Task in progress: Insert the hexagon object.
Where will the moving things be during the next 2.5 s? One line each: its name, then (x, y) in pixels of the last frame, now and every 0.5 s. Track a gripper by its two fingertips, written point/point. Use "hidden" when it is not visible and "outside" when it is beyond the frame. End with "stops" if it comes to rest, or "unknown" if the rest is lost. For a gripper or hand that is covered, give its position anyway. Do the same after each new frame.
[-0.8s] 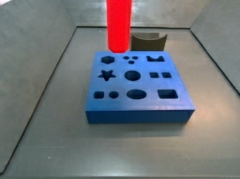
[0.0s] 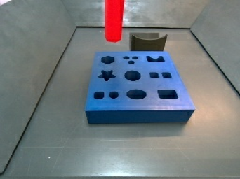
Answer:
red hexagonal peg: (114, 10) (112, 19) (110, 26) (107, 30) (107, 32) (108, 38)
robot gripper: outside (103, 0)/(123, 2) (101, 10)/(120, 15) (98, 14)/(117, 19) (97, 17)/(116, 22) (99, 25)/(117, 29)

